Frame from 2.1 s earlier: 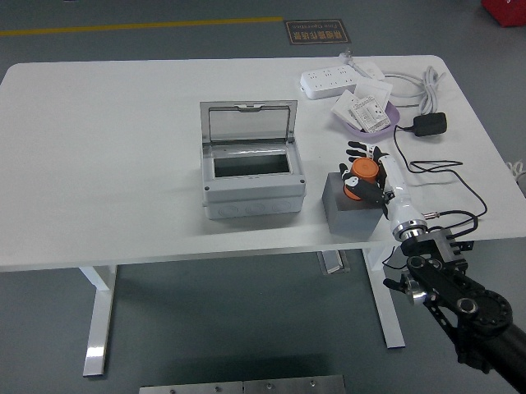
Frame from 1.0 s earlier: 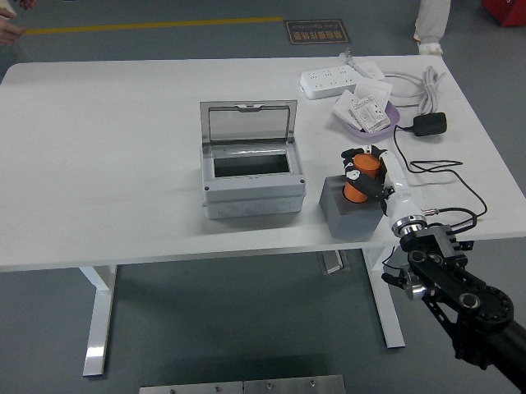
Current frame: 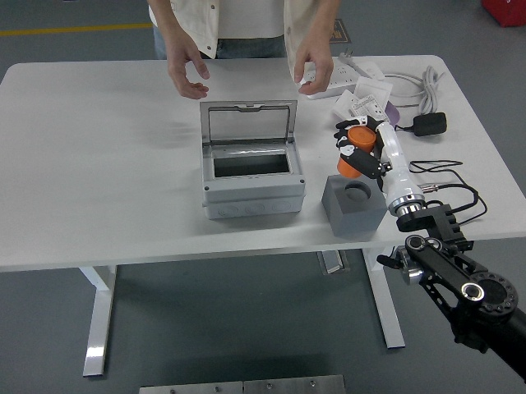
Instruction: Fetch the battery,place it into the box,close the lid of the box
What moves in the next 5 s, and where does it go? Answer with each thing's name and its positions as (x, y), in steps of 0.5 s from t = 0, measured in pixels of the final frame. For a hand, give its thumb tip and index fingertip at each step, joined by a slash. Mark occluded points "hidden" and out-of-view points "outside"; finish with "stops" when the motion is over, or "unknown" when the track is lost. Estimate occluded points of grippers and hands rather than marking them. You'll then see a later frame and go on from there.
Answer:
orange cylindrical battery: (356, 152) (330, 144) (287, 148) (254, 136) (250, 134) (257, 143) (257, 153) (254, 156) (236, 168) (242, 173) (242, 173)
white and black robot hand: (339, 144)/(336, 126) (305, 139)/(298, 121) (263, 154)/(257, 135) (233, 146)/(224, 126) (227, 143)/(218, 123) (233, 150)/(226, 133) (233, 160)/(225, 142) (227, 160)/(217, 120) (199, 155)/(203, 107) (191, 139)/(196, 89) (204, 115)/(211, 71)
human hand on the left: (207, 77)/(208, 89) (213, 135)/(201, 154) stops
human hand on the right: (297, 80)/(301, 91) (273, 135)/(299, 151) (275, 134)/(301, 146) (276, 134)/(302, 144) (276, 134)/(302, 143) (276, 134)/(301, 143) (278, 133)/(301, 147) (278, 133)/(301, 148) (277, 133)/(301, 147) (276, 134)/(300, 150) (274, 135)/(300, 153)

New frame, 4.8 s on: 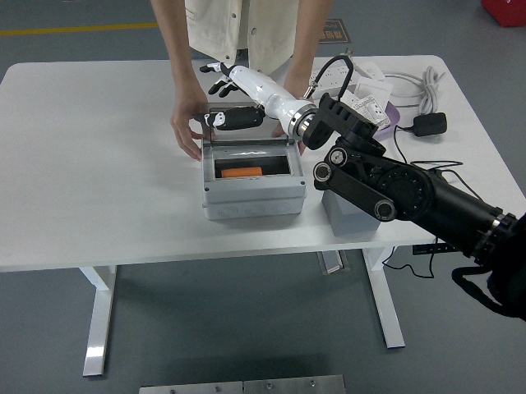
transparent box lid: (249, 121) (249, 122) (249, 125) (249, 131) (249, 139) (248, 154) stops
white and black robot hand: (194, 117)/(200, 69) (219, 112)/(228, 75) (227, 127)/(235, 93) (223, 143)/(228, 107) (216, 168)/(224, 129) (222, 184)/(222, 145) (243, 164)/(245, 128) (323, 103)/(330, 74) (378, 89)/(385, 70) (394, 118)/(399, 97) (407, 100)/(421, 74)
human hand on the left: (212, 138)/(202, 154) (213, 138)/(202, 154) (213, 137)/(202, 154) (212, 135)/(202, 154) (212, 133)/(202, 154) (199, 122)/(192, 141) (145, 66)/(149, 86) outside outside outside outside
human hand on the right: (274, 135)/(300, 153) (274, 135)/(300, 153) (274, 135)/(300, 153) (275, 134)/(300, 152) (278, 128)/(304, 145) (279, 128)/(306, 143) (275, 122)/(311, 132) outside outside outside outside

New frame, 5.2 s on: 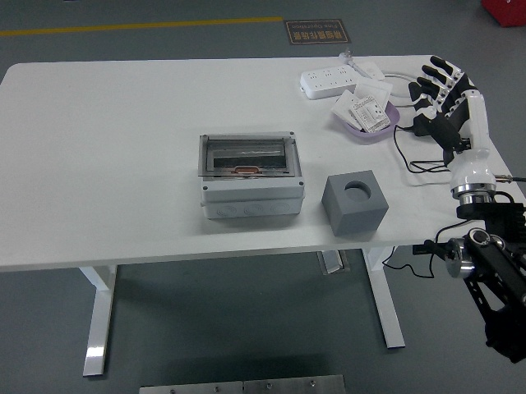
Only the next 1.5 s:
white and black robot hand: (411, 85)/(431, 59) (427, 94)/(434, 68) (422, 97)/(429, 78) (415, 94)/(422, 77)

